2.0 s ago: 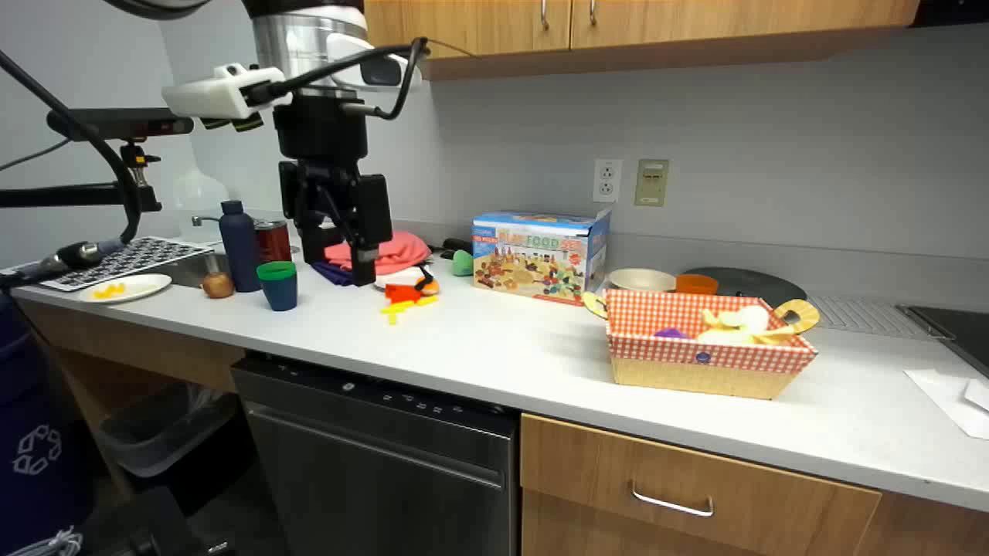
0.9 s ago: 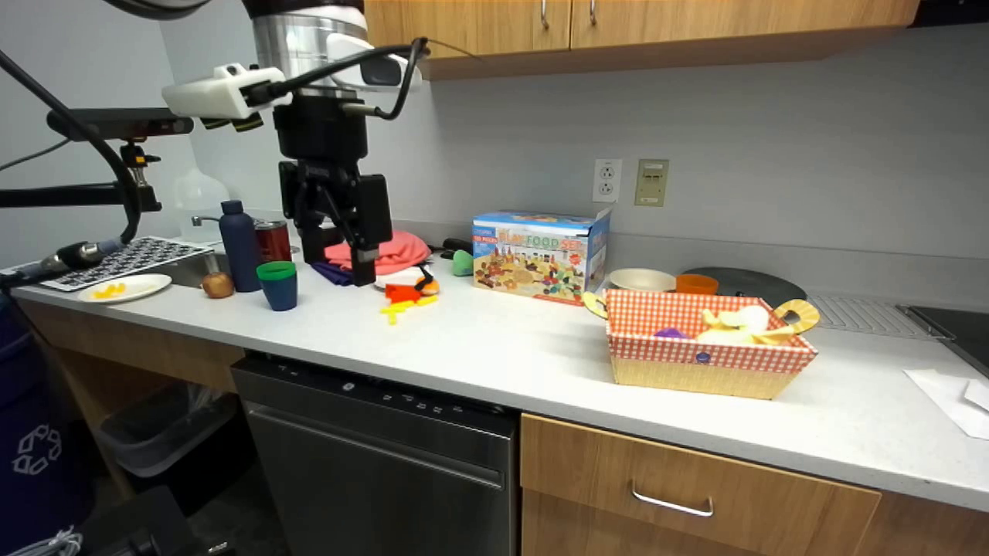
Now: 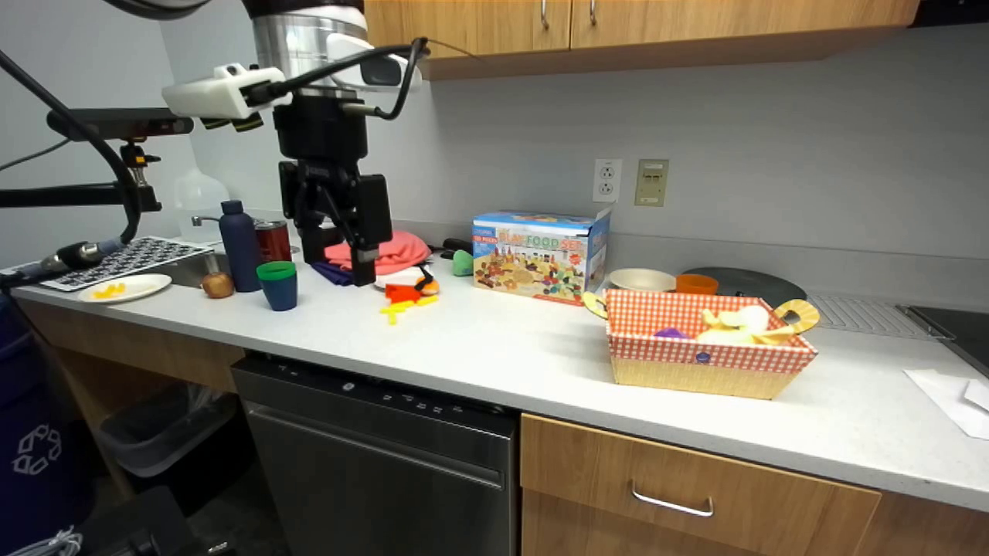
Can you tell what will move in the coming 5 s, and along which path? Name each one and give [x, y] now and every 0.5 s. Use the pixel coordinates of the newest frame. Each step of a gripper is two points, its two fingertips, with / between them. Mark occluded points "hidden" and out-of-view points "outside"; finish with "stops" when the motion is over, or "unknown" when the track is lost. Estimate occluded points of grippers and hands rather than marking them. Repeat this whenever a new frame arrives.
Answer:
gripper: [366, 281]/[320, 262] [366, 281]/[320, 262] [366, 281]/[320, 262] [366, 281]/[320, 262] [427, 313]/[383, 276] [486, 337]/[444, 293] [541, 374]/[510, 322] [598, 457]/[577, 398] [618, 498]/[602, 437] [619, 520]/[606, 455] outside/[628, 513]

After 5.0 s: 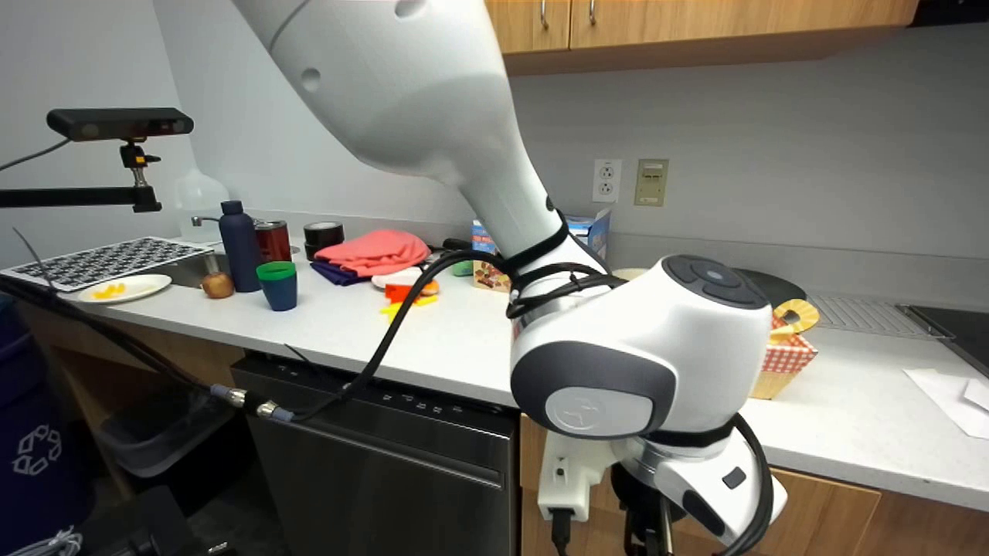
wooden drawer with metal handle: [688, 497] [688, 497] [688, 497] [688, 497] [688, 497] [688, 497] [685, 501] [680, 510] [675, 519] stops
gripper: outside/[628, 513] outside/[663, 517] outside/[671, 519] outside/[685, 504] outside/[694, 506] outside/[689, 518] outside/[688, 537] outside outside outside outside/[725, 460]

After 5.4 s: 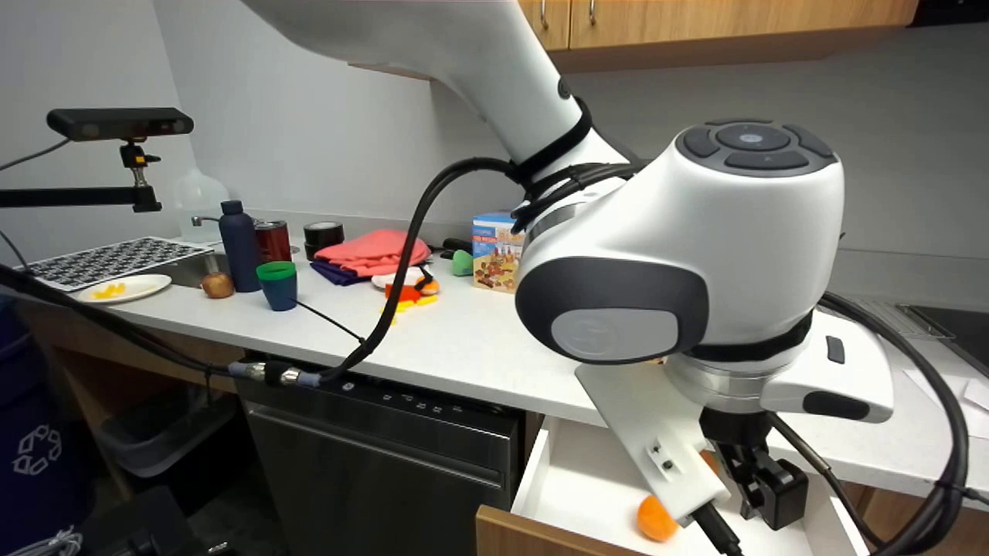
plush pineapple: [694, 477] [694, 477] [694, 477] hidden [694, 488] [694, 515] [695, 548] hidden hidden [706, 554] [706, 554]
gripper: [750, 510]/[686, 436] [749, 521]/[681, 450] [754, 522]/[676, 472] [746, 547]/[669, 503] outside/[664, 550] outside outside outside outside [822, 529]/[718, 484] [762, 510]/[684, 466]

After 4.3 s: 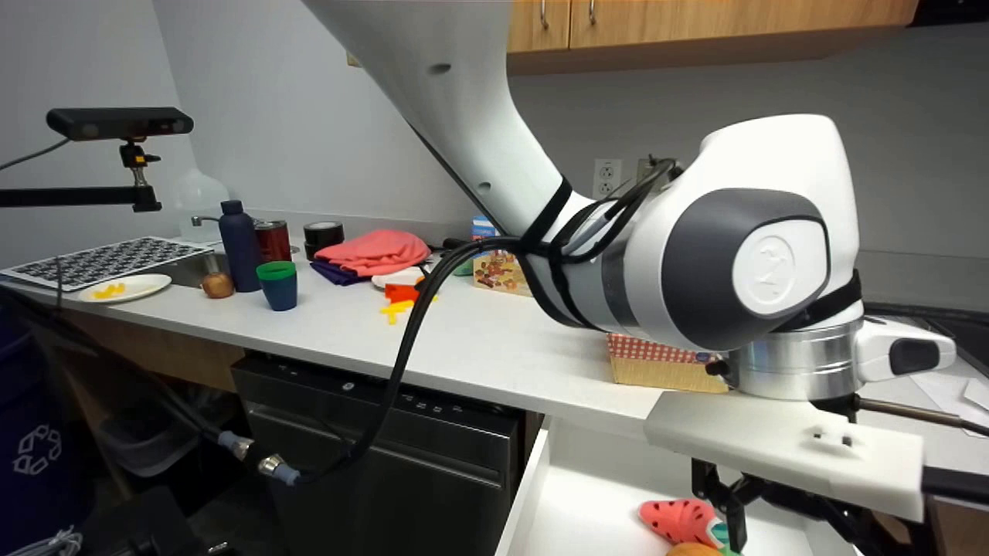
plush watermelon slice: [689, 525] [689, 525] [689, 525] [689, 525] [689, 525] [691, 526] [705, 525] [734, 498] [764, 380] [743, 294] [719, 282]
gripper: outside/[747, 550] [779, 499]/[694, 457] [760, 527]/[684, 482] [751, 539]/[678, 492] [744, 554]/[674, 507] [734, 547]/[689, 517] [730, 539]/[719, 531] [766, 510]/[755, 504] [805, 363]/[793, 362] [770, 264]/[760, 265] [725, 268]/[717, 268]

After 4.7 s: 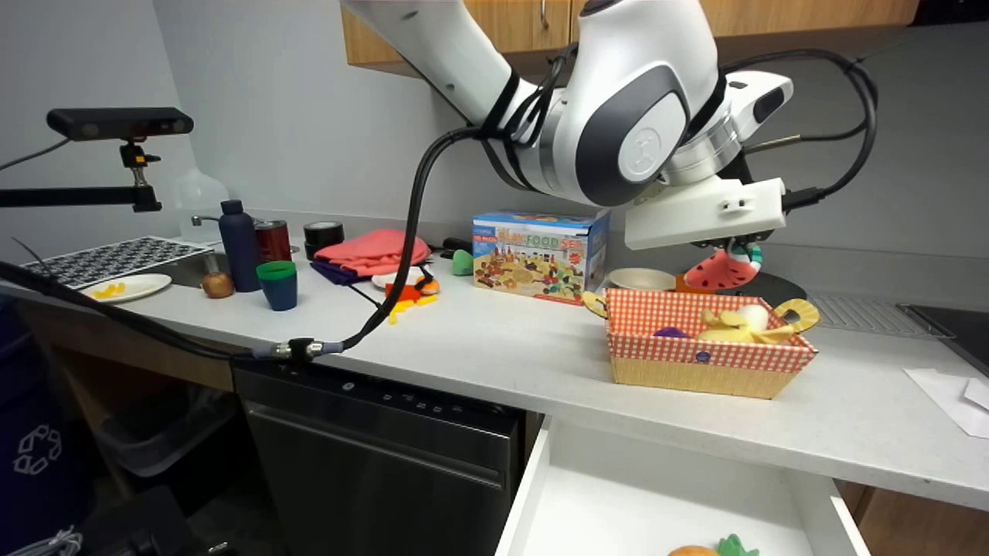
plush watermelon slice: [723, 272] [715, 291] [706, 310] [699, 327] hidden [692, 334] hidden hidden [686, 334] stops
plush pineapple: [706, 554] [706, 554] [706, 554] [706, 554] [706, 554] hidden [706, 554] [742, 545] [798, 413] [757, 280] [703, 271]
gripper: [745, 257]/[736, 258] [721, 276]/[704, 277] [745, 269]/[690, 273] [761, 341]/[685, 334] [752, 505]/[675, 468] outside/[660, 542] outside outside/[714, 550] [803, 412]/[784, 408] [760, 257]/[745, 259] [686, 257]/[675, 258]

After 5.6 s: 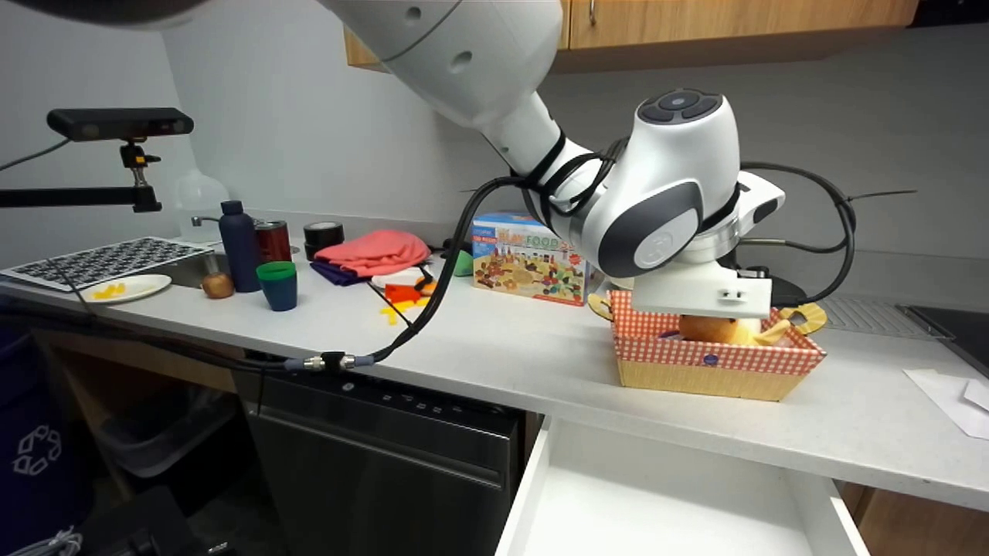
small orange toy fruit: hidden hidden hidden hidden hidden hidden [757, 496] [761, 340] [697, 256] [682, 286] [679, 286]
gripper: [732, 316]/[689, 313] [759, 315]/[684, 311] [741, 480]/[660, 448] outside outside outside outside/[734, 552] [789, 330]/[770, 330] [705, 247]/[691, 247] [693, 283]/[674, 281] [721, 286]/[666, 283]

